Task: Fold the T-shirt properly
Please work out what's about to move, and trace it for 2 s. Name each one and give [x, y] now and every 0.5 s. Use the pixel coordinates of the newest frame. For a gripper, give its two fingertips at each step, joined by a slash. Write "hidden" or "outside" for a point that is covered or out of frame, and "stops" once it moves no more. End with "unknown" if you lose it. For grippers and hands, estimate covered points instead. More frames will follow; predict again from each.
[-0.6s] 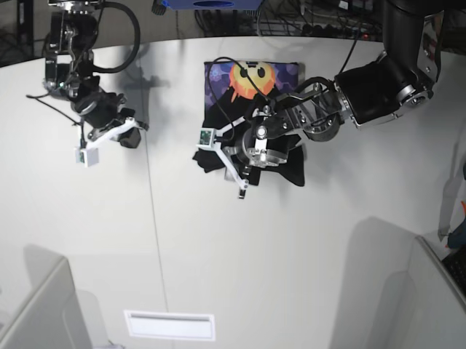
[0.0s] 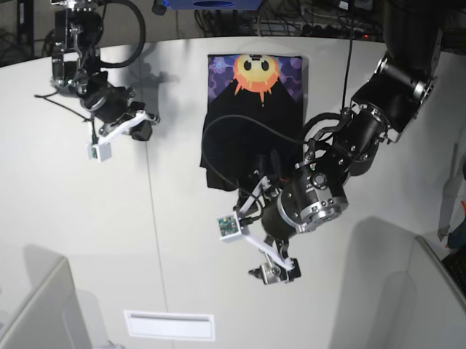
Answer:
robot's left gripper: [250, 271]/[238, 218] [364, 198]/[364, 197] [372, 76]/[372, 76] outside outside
robot's right gripper: [144, 144]/[144, 144] [148, 116]/[148, 116] [131, 69]/[131, 69] outside outside

